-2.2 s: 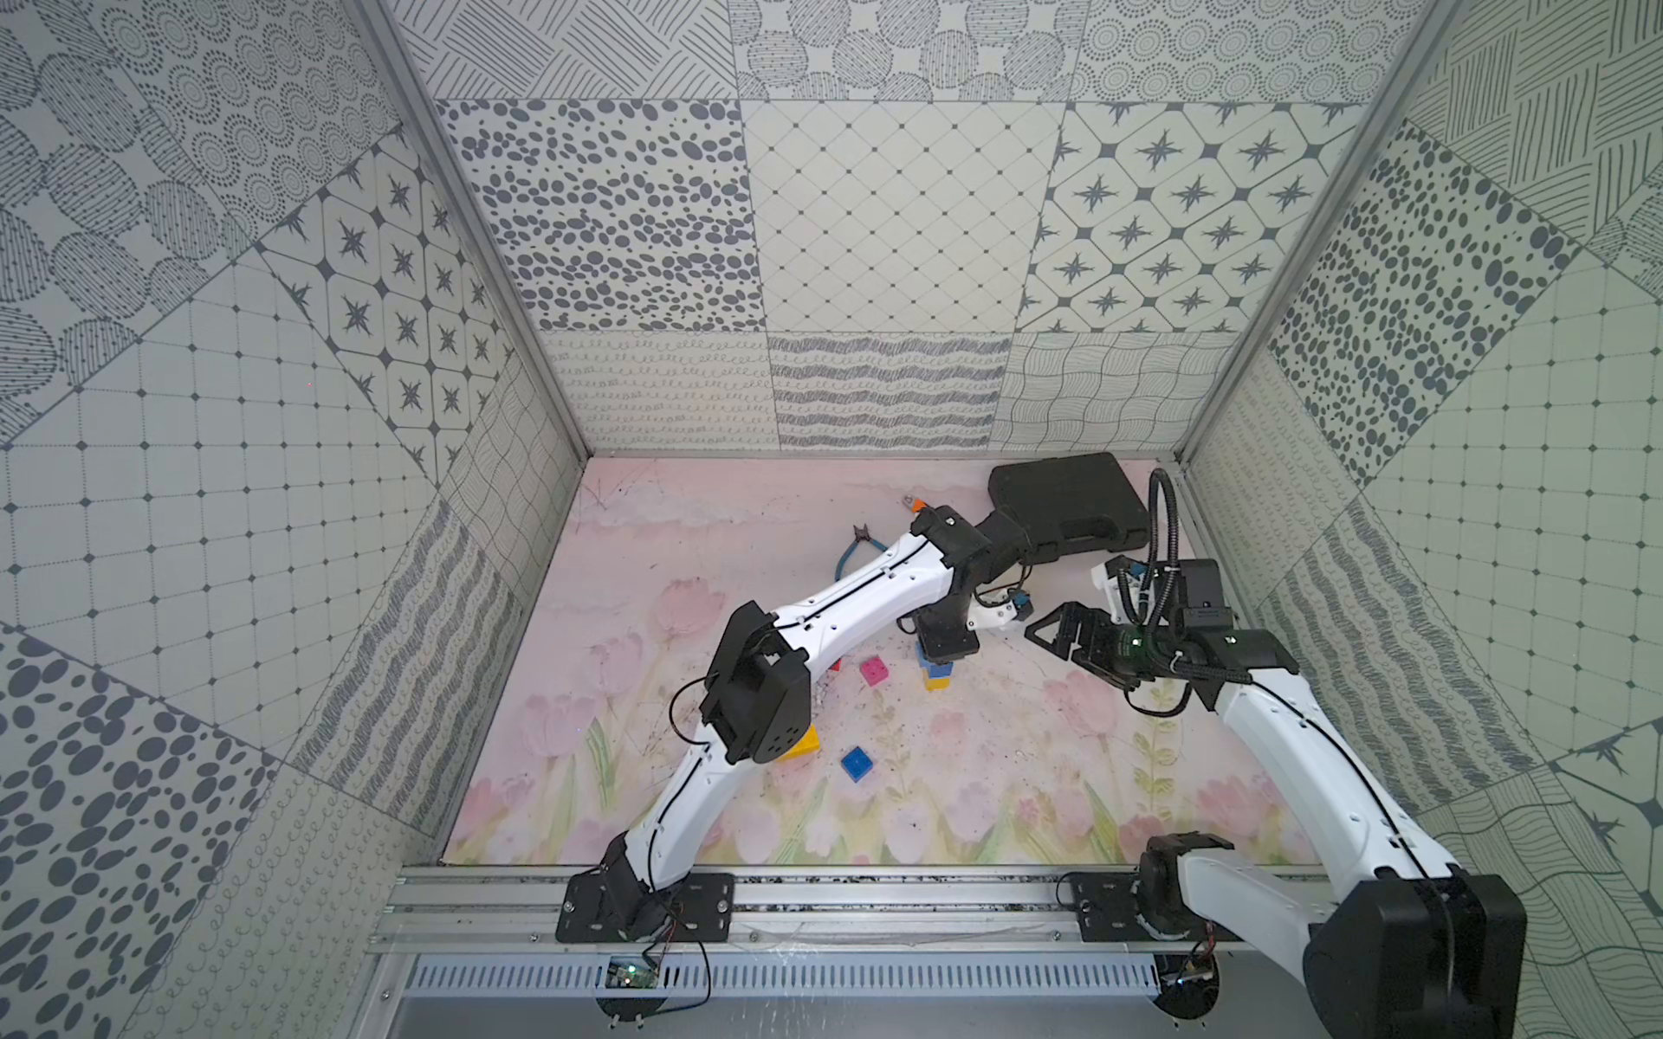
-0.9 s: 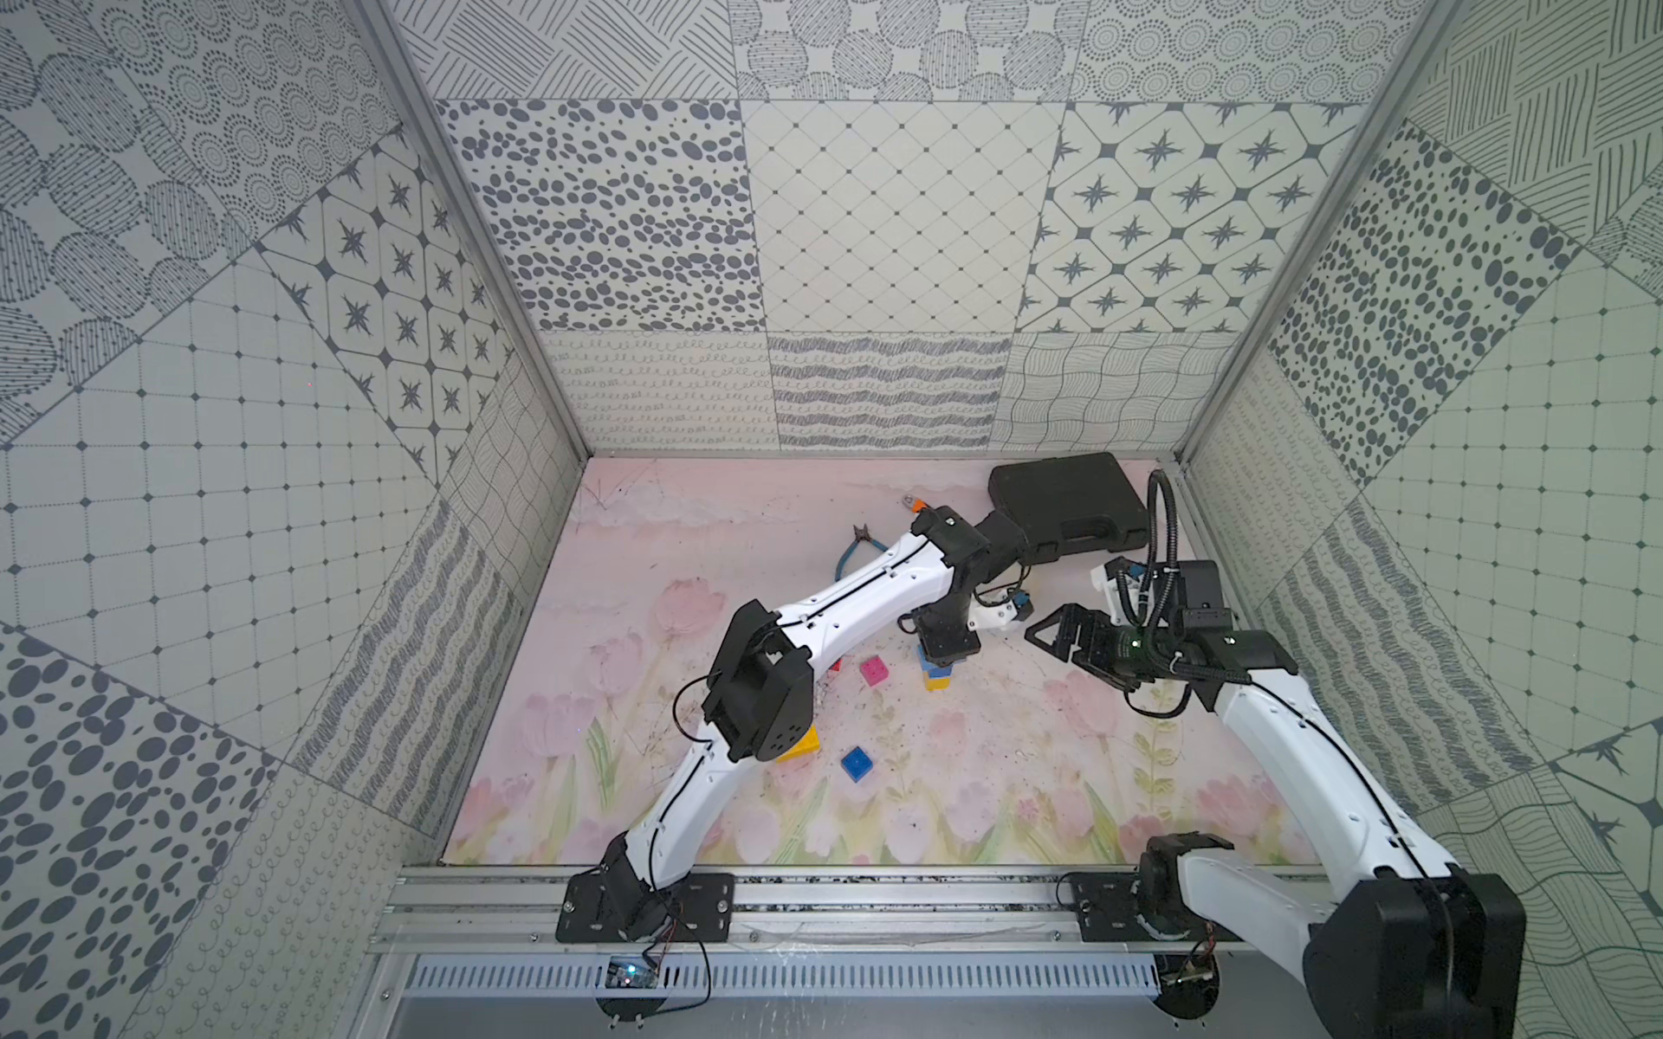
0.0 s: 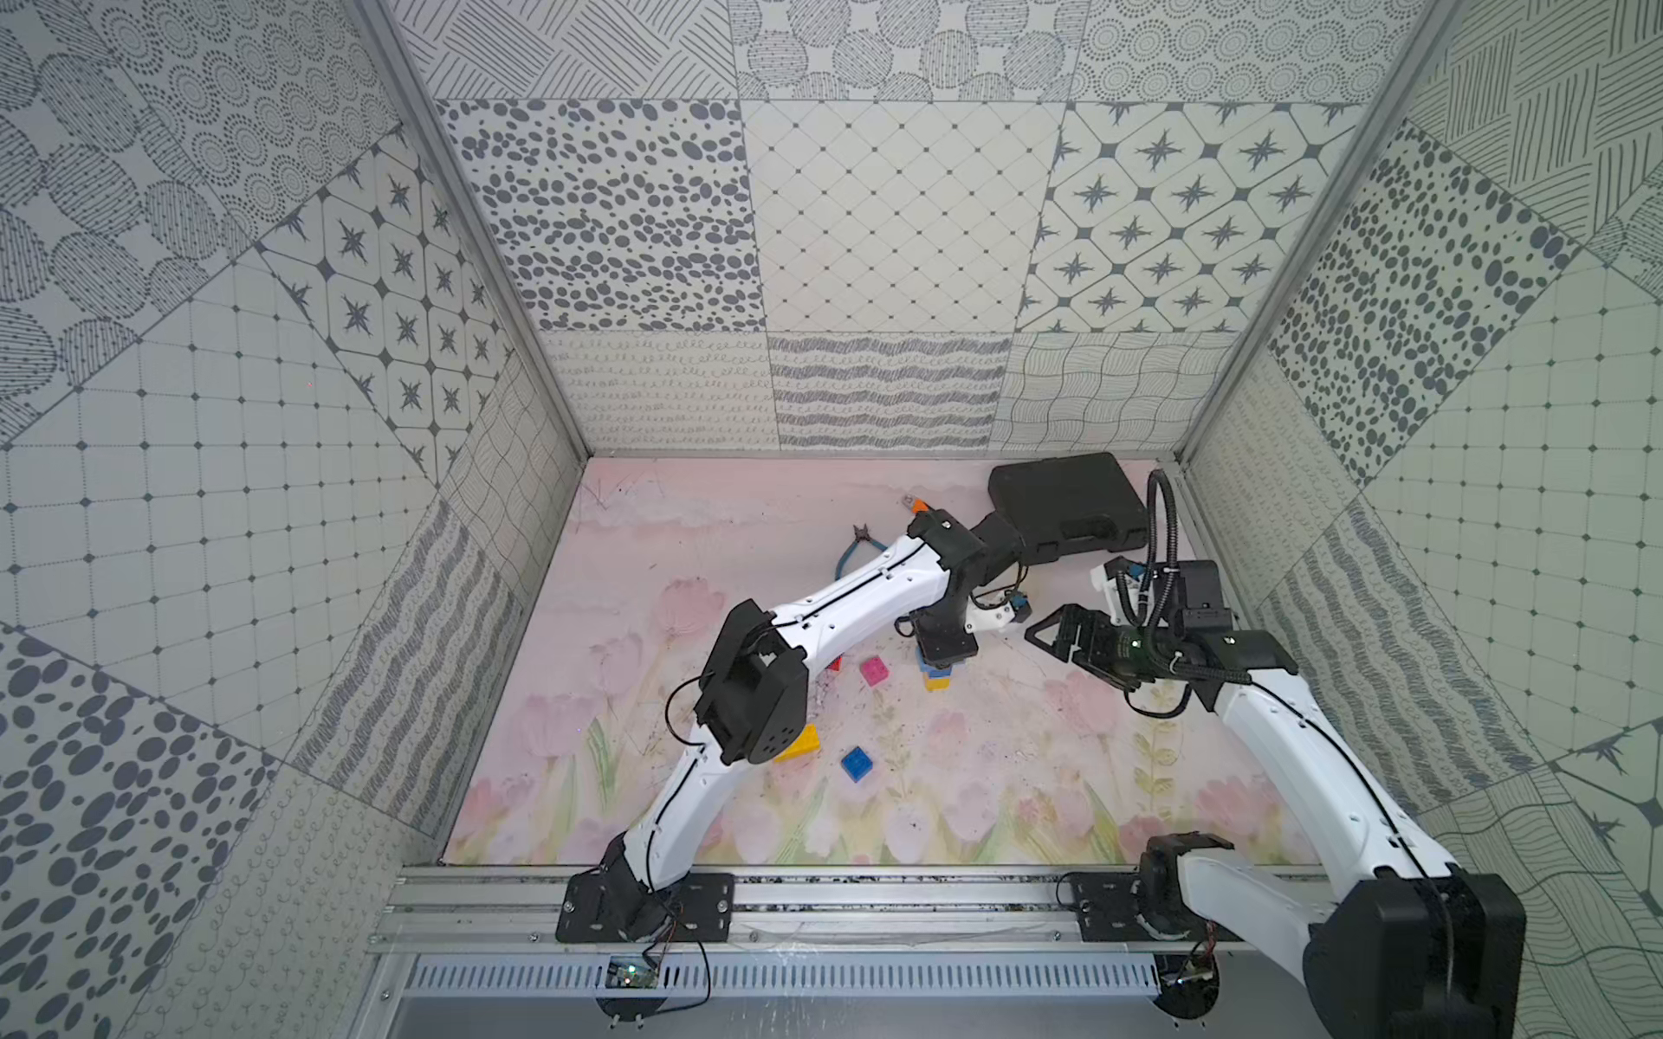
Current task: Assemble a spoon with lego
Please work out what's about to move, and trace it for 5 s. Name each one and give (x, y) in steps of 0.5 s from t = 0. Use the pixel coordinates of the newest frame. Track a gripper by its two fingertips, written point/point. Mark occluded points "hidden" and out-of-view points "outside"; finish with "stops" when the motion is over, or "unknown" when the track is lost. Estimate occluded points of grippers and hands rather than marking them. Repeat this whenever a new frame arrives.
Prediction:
robot's left gripper: (939, 649)/(945, 669) (940, 644)/(947, 664) (940, 643)/(947, 663) (938, 645)/(946, 664) (936, 645)/(946, 664) (934, 650)/(944, 669) (937, 650)/(947, 669) (933, 650)/(944, 669) (928, 643)/(950, 681) (908, 615)/(946, 671) (796, 632)/(839, 672)

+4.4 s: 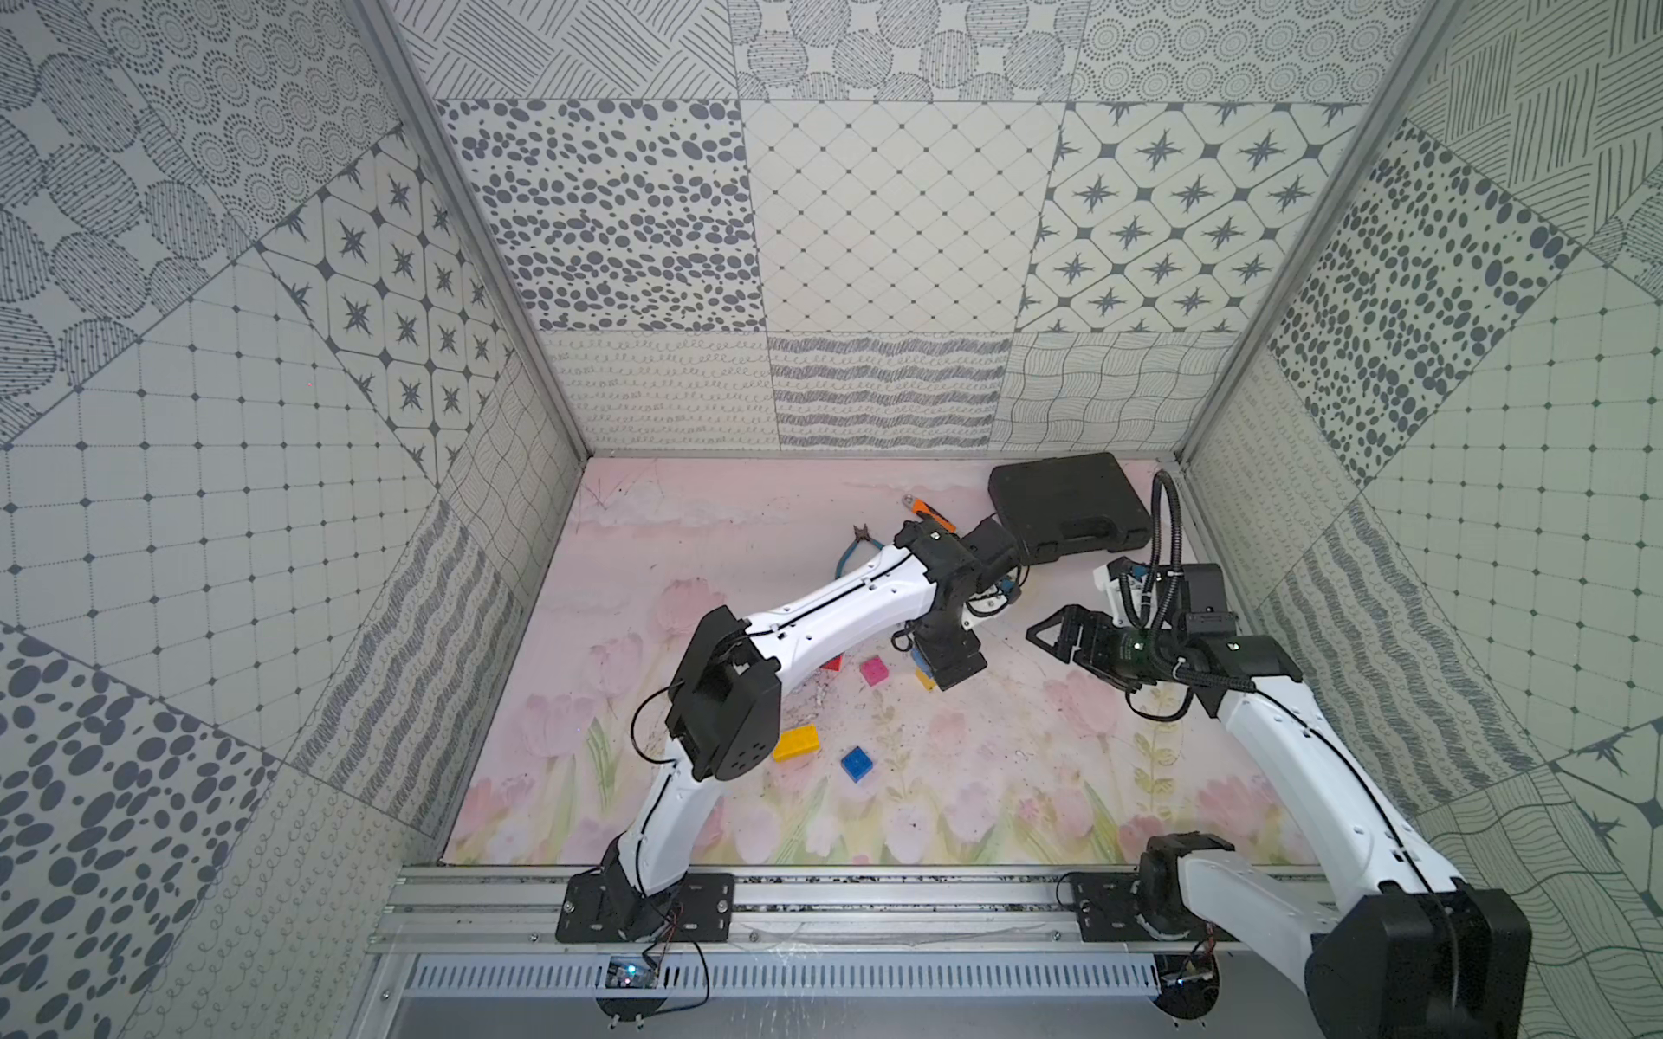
red lego brick: (826, 660) hidden hidden hidden (826, 660) (827, 657) (838, 623) (877, 638) (913, 665) stops
robot's left gripper: (922, 624)/(955, 680) (804, 619)/(850, 658) (816, 643)/(832, 691) (825, 640)/(826, 685) (823, 636)/(823, 672) (822, 648)/(822, 667) (830, 623)/(834, 642) (874, 624)/(889, 641) (918, 660)/(937, 675) (916, 651)/(934, 665) (916, 645)/(934, 659)
robot's right gripper: (1029, 633)/(1073, 656) (1022, 632)/(1064, 652) (1012, 643)/(1054, 662) (1009, 655)/(1052, 673) stops

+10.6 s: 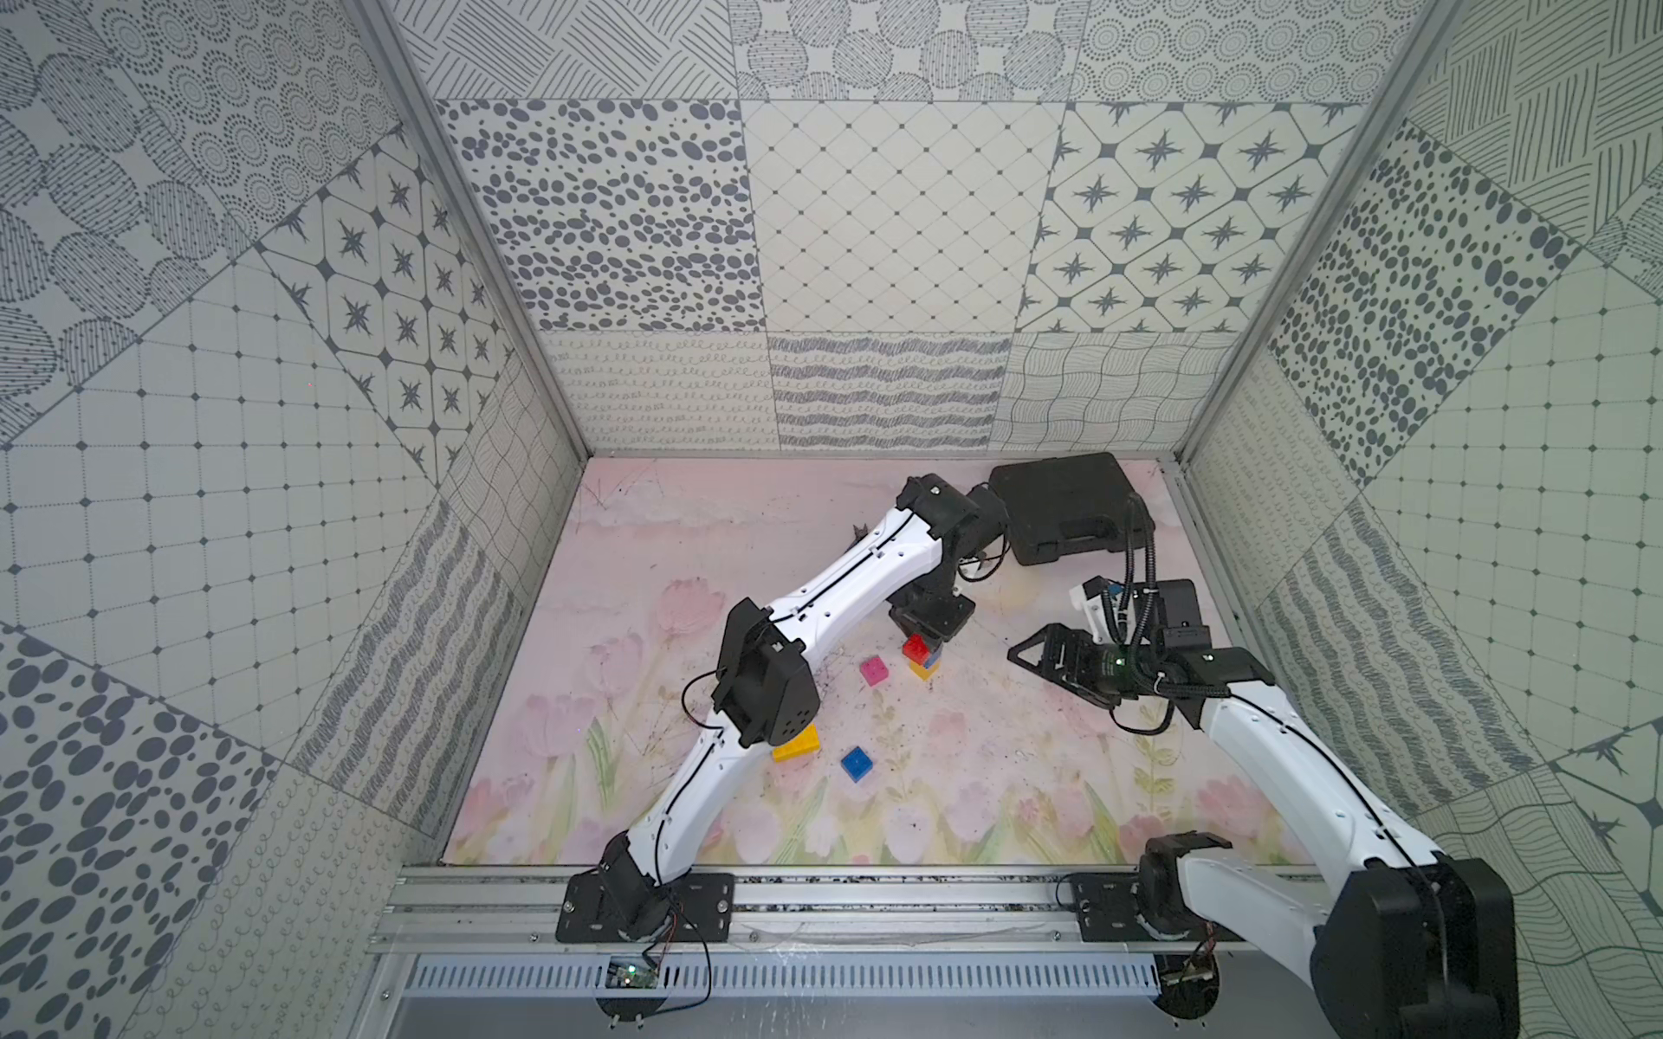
red lego brick: (920, 644) (915, 647) (915, 648) (915, 649) (916, 649) (917, 649) (872, 661) (826, 672) stops
robot's left gripper: (917, 639)/(935, 652) (913, 642)/(931, 655) (913, 643)/(931, 655) (915, 645)/(932, 658) (914, 646)/(931, 659) (919, 643)/(936, 657) (917, 628)/(934, 642) (813, 662)/(833, 673) (821, 667)/(838, 678) (819, 641)/(851, 661) (689, 623)/(758, 616)
robot's right gripper: (1010, 654)/(1051, 676) (1010, 654)/(1051, 676) (1010, 655)/(1051, 677) (1010, 655)/(1051, 677) (1010, 655)/(1050, 677) (1009, 655)/(1050, 677) (1009, 655)/(1050, 677) (1015, 657)/(1056, 679) (1015, 666)/(1057, 687) (991, 669)/(1039, 680) (892, 741)/(933, 701)

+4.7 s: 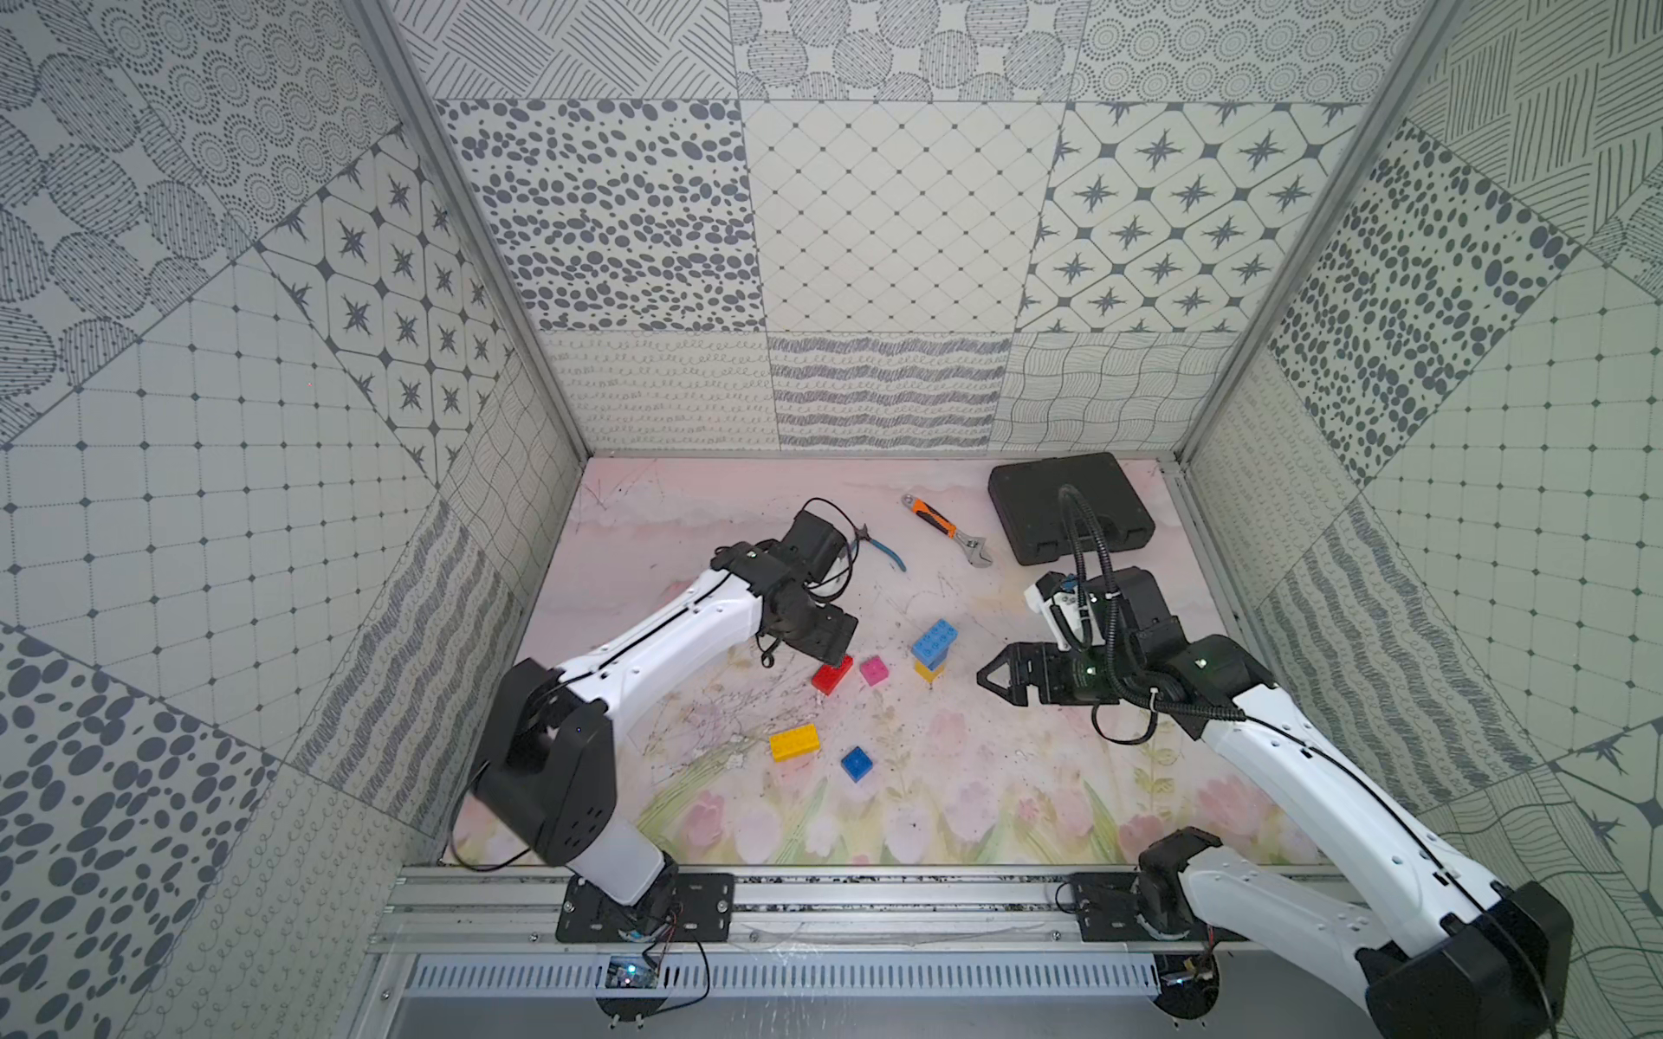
long yellow lego brick: (793, 743) (793, 743) (793, 743) (793, 743) (794, 743) (795, 743) (795, 738) (897, 548) (1067, 588) (1075, 601) (1073, 607)
robot's left gripper: (787, 623)/(842, 647) (650, 627)/(719, 605) (602, 648)/(673, 615) (585, 664)/(659, 627) (583, 665)/(658, 630) (583, 664)/(659, 631) (577, 655)/(655, 624) (617, 580)/(691, 563) (891, 588)/(934, 632) (940, 611)/(962, 661) (930, 618)/(946, 657)
robot's right gripper: (978, 679)/(1027, 680) (831, 759)/(865, 706) (794, 767)/(808, 716) (786, 771)/(794, 724) (788, 764)/(792, 730) (787, 761)/(791, 729) (786, 750)/(790, 727) (871, 554)/(888, 541) (1067, 582)/(1086, 588) (1062, 599)/(1080, 606) (1064, 600)/(1082, 606)

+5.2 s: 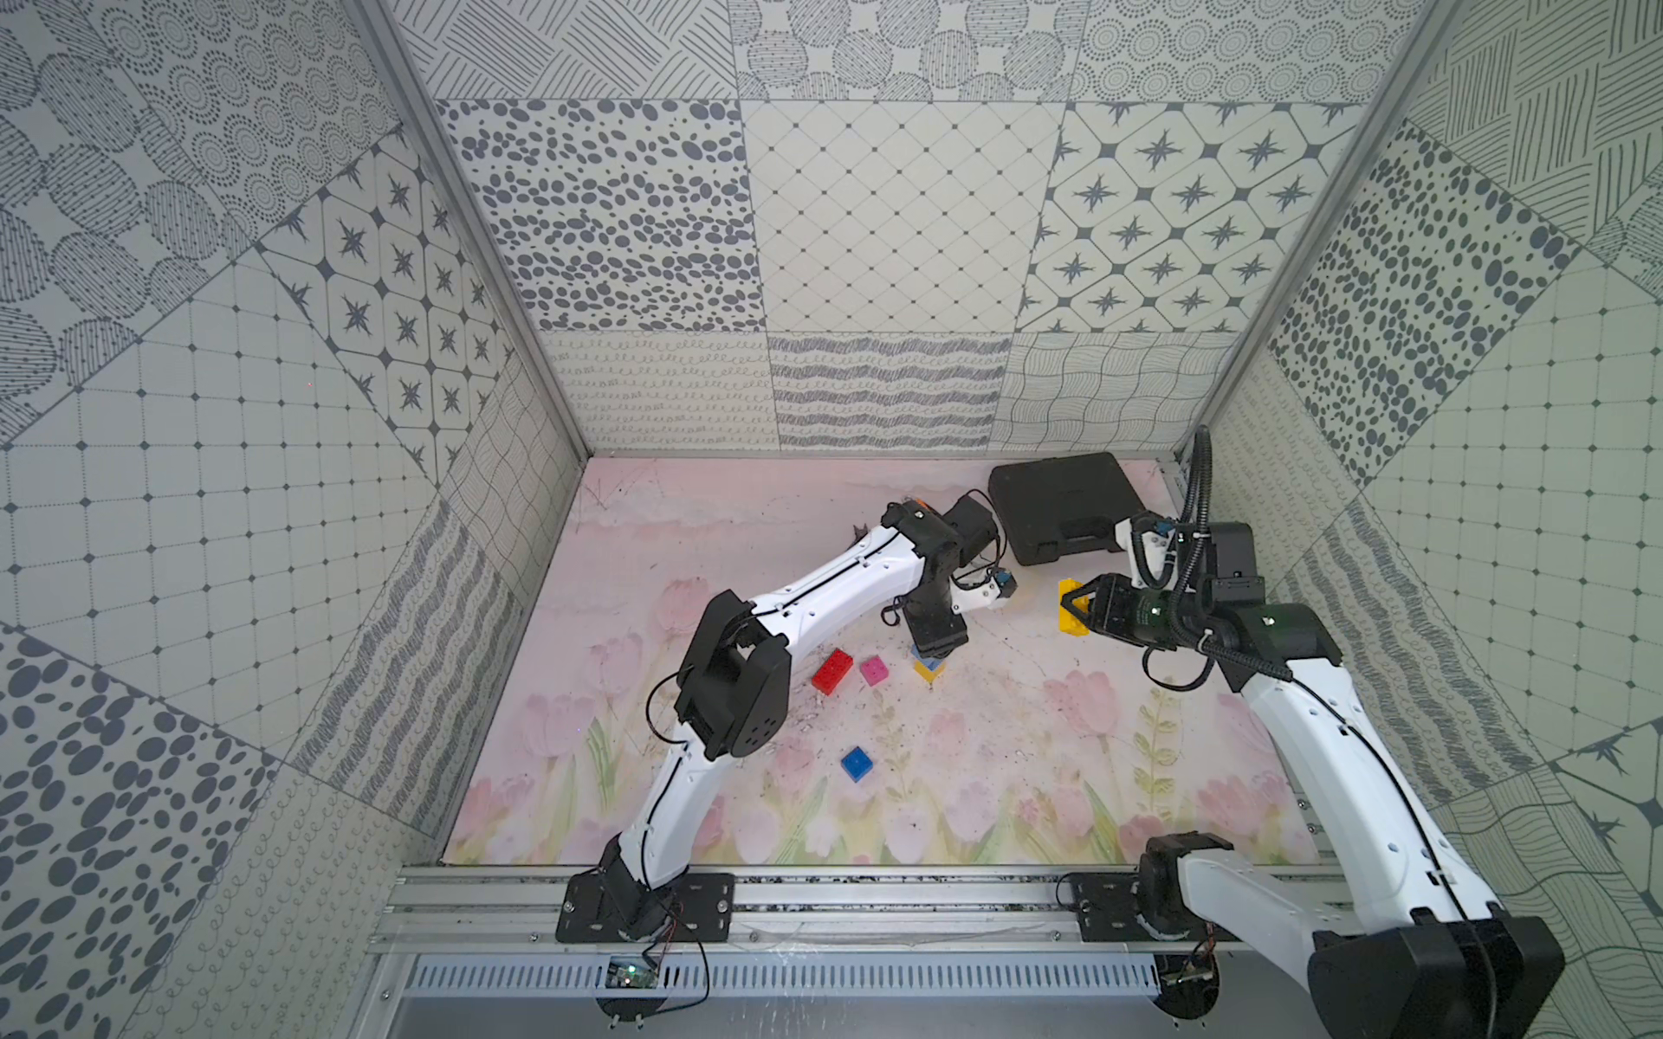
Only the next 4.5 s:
long yellow lego brick: (1073, 608) (1071, 610) (1071, 612) (1069, 615) (1064, 611) (1029, 595) (943, 601) (928, 626) (923, 644) (927, 640)
robot's left gripper: (931, 622)/(946, 658) (933, 632)/(944, 660) (935, 641)/(941, 665) (939, 636)/(943, 664) (934, 610)/(939, 665) (823, 581)/(871, 631) (723, 677)/(789, 688) (716, 703)/(782, 706) stops
robot's right gripper: (1064, 600)/(1081, 607) (1063, 604)/(1080, 611) (1062, 605)/(1079, 611) (1061, 609)/(1078, 615) (1059, 612)/(1076, 617) (1013, 596)/(1031, 594) (938, 611)/(948, 592) (920, 636)/(920, 613) (923, 654)/(921, 631) (926, 651)/(924, 629)

